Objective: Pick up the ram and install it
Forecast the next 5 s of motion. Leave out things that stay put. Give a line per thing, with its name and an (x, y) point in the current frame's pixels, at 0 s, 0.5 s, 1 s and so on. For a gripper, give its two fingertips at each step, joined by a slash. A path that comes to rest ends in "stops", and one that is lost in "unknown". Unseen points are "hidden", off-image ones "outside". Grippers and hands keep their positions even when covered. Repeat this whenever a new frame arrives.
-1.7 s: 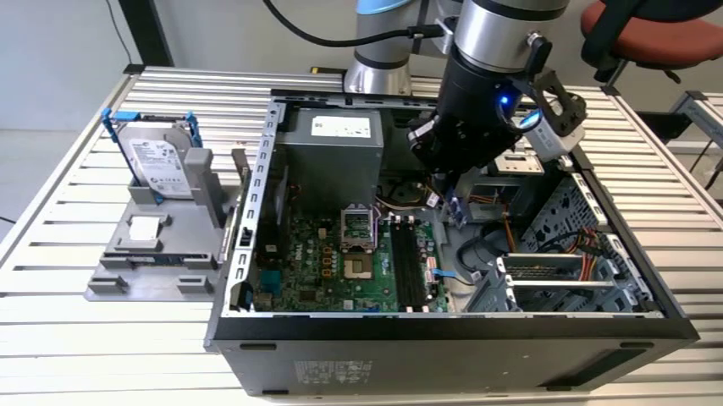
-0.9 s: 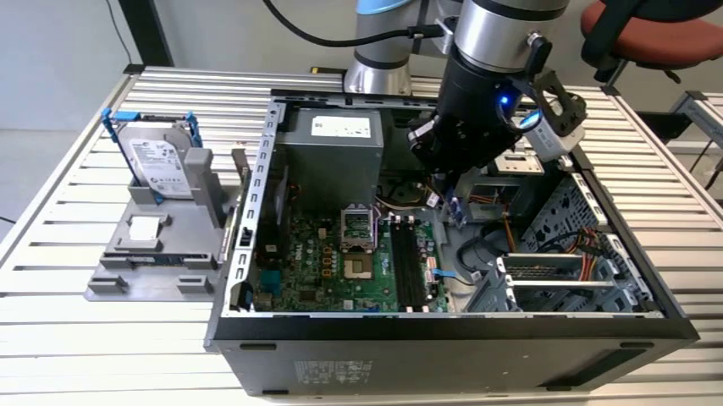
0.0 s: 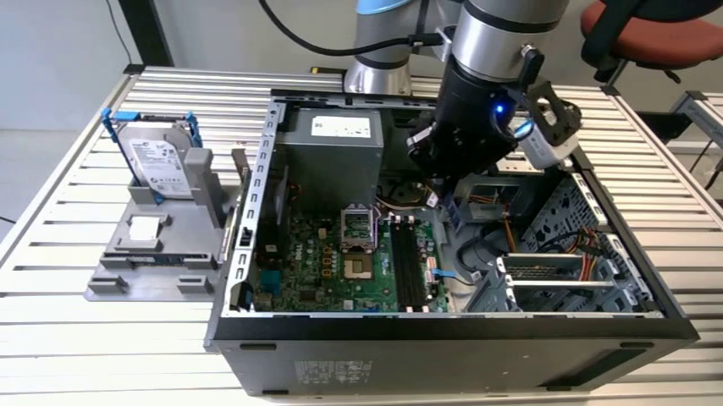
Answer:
blue RAM stick: (448, 209) (446, 213) (444, 217) (442, 221) (439, 225) (437, 229) (436, 233) (434, 237) (433, 242) (430, 247) (428, 252)
gripper: (443, 192)/(443, 192) (442, 196)/(442, 196) (441, 201)/(441, 201) (439, 205)/(439, 205) (437, 209)/(437, 209) (436, 214)/(436, 214) (435, 219)/(435, 219) (434, 224)/(434, 224) (432, 230)/(432, 230) (431, 237)/(431, 237) (429, 243)/(429, 243)

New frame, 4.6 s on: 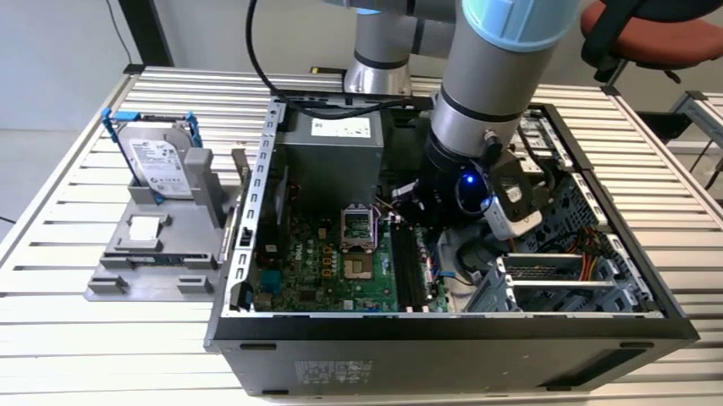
blue RAM stick: (430, 248) (428, 253) (426, 258) (425, 263) (424, 264) (424, 265) stops
gripper: (430, 238)/(430, 238) (429, 244)/(429, 244) (428, 249)/(428, 249) (428, 254)/(428, 254) (427, 255)/(427, 255) (427, 256)/(427, 256) stops

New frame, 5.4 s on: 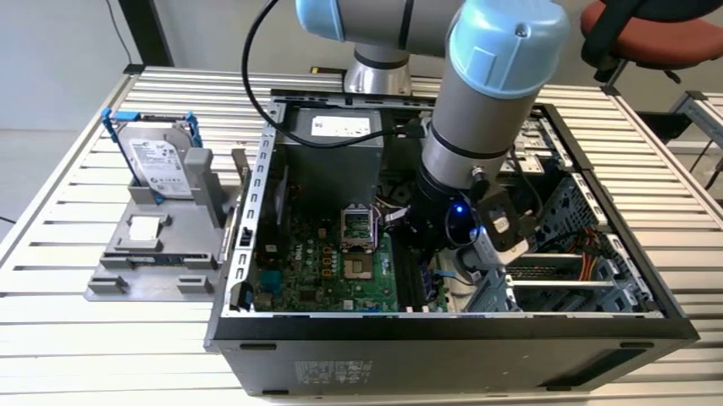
gripper: (422, 260)/(422, 260) (422, 259)/(422, 259) (422, 259)/(422, 259) (422, 259)/(422, 259) (422, 259)/(422, 259) (422, 259)/(422, 259) (421, 261)/(421, 261) (420, 262)/(420, 262) (420, 262)/(420, 262) (453, 258)/(391, 256) (456, 253)/(392, 250)

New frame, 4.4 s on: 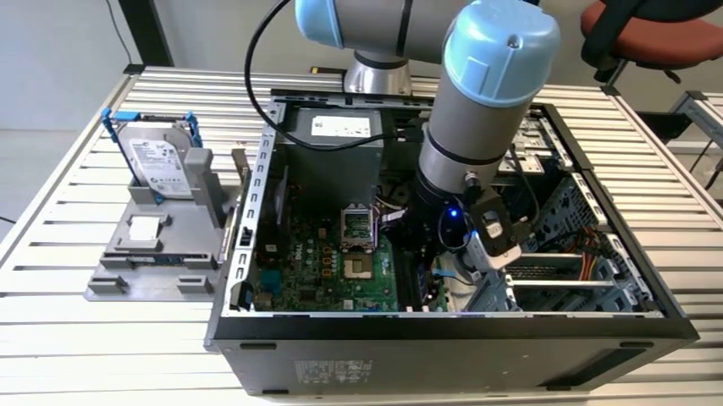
gripper: (453, 258)/(391, 256) (455, 255)/(392, 252) (459, 246)/(394, 242) (460, 245)/(395, 241) (425, 248)/(425, 248) stops

